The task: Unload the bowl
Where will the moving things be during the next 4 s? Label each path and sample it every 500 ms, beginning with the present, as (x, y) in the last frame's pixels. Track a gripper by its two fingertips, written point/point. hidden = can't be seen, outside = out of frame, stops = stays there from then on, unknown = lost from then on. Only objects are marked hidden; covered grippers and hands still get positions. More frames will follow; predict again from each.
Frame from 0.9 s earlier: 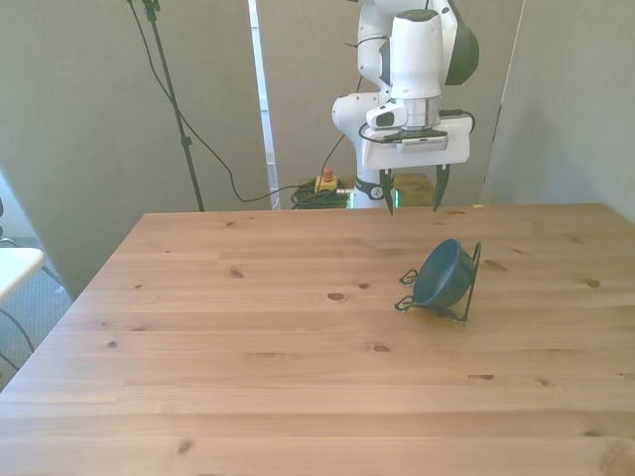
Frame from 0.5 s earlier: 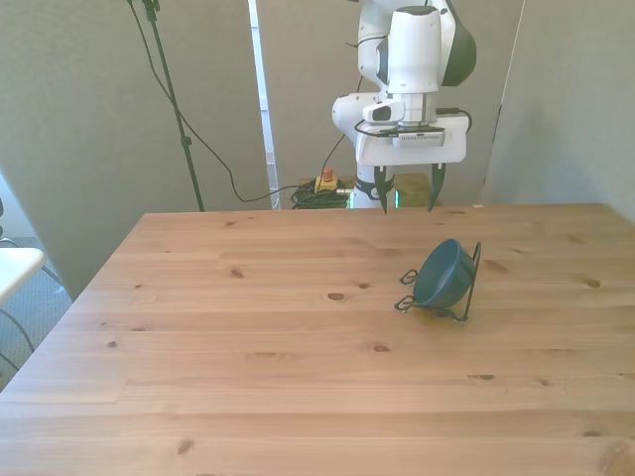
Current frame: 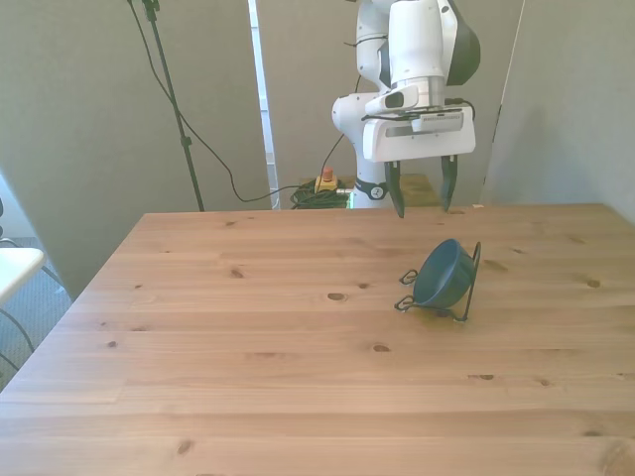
blue bowl: (443, 275) (443, 275) (443, 275) (443, 275) (442, 273) (440, 271) (424, 235) (389, 229) (372, 239)
gripper: (403, 214)/(444, 208) (418, 243)/(455, 232) (428, 266)/(463, 251) (441, 266)/(465, 253) (448, 257)/(459, 251) (455, 248)/(455, 247) (454, 215)/(454, 215) (411, 220)/(411, 220) (401, 233)/(401, 233)

